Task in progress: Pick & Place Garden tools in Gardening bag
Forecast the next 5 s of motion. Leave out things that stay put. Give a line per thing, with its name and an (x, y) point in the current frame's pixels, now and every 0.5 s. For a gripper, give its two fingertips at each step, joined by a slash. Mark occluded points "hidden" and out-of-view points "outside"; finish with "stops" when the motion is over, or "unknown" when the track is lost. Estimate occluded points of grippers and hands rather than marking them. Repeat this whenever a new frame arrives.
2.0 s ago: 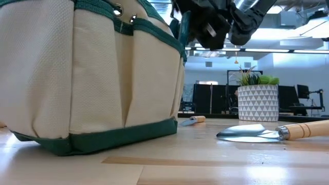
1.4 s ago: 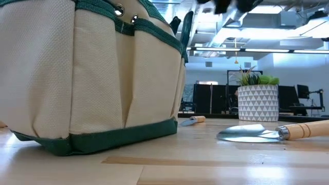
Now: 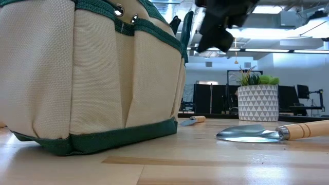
beige canvas gardening bag with green trim: (90, 69) (93, 69) (96, 69) (93, 69) (82, 68) (79, 68) stops
green-handled pruning shears: (180, 41) (180, 42) (180, 44) (179, 44) (175, 46) (165, 45) (165, 45) hidden hidden (161, 45) (161, 45)
robot's left gripper: (84, 33)/(84, 33) (84, 32)/(84, 32) (84, 32)/(84, 32) (84, 32)/(84, 32) (85, 32)/(85, 31) (85, 31)/(85, 31) (86, 30)/(86, 30) (86, 29)/(86, 29) (86, 28)/(86, 28) (87, 23)/(87, 23) (90, 12)/(90, 12)
robot's right gripper: (201, 32)/(199, 49) (183, 25)/(184, 42) (172, 22)/(174, 38) (188, 12)/(190, 29) (187, 24)/(189, 40) outside/(184, 11) (191, 30)/(192, 42) (158, 30)/(161, 42) outside/(164, 6) outside outside/(240, 2)

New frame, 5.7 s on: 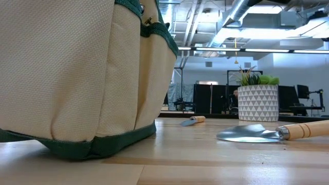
robot's left gripper: outside (111, 37)/(115, 30) (111, 79)/(114, 76) (109, 105)/(111, 104) (106, 116)/(107, 116) (111, 112)/(111, 112) (132, 40)/(132, 40) outside outside outside outside

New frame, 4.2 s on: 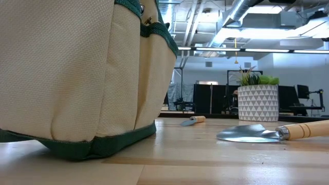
robot's left gripper: outside outside outside outside outside outside outside (118, 3)/(117, 2) (118, 7)/(116, 4) (121, 10)/outside outside

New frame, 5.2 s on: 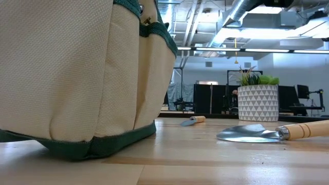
robot's right gripper: outside/(247, 10) (248, 35)/(254, 47) (286, 62)/(276, 72) outside (286, 97)/outside (292, 92)/outside (287, 99)/outside (320, 67)/(319, 86) outside/(310, 92) (322, 89)/(287, 92) (270, 88)/(246, 95)

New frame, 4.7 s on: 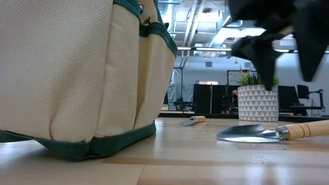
wide steel trowel with wooden handle: (280, 132) (281, 132) (285, 132) (292, 134) (298, 136) (299, 136) (299, 136) (290, 121) (245, 46) (218, 1) hidden
robot's right gripper: (301, 80)/(267, 88) (262, 115)/(243, 116) (263, 125)/(241, 125) (292, 127)/(262, 128) (293, 100)/(261, 109) (290, 93)/(269, 104) outside/(302, 120) outside (270, 105)/(267, 105) outside outside

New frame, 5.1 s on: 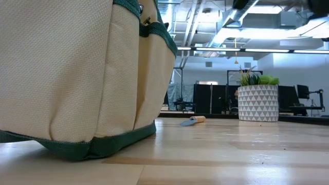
wide steel trowel with wooden handle: hidden (185, 1) (173, 3) (169, 7) (166, 10) (166, 8) (165, 7) (165, 6) (165, 7) stops
robot's right gripper: outside outside outside (173, 16)/(172, 21) (166, 6)/(165, 12) (165, 8)/(164, 14) outside/(161, 3) outside (165, 8)/(164, 14) (164, 6)/(163, 12) (164, 5)/(163, 10)

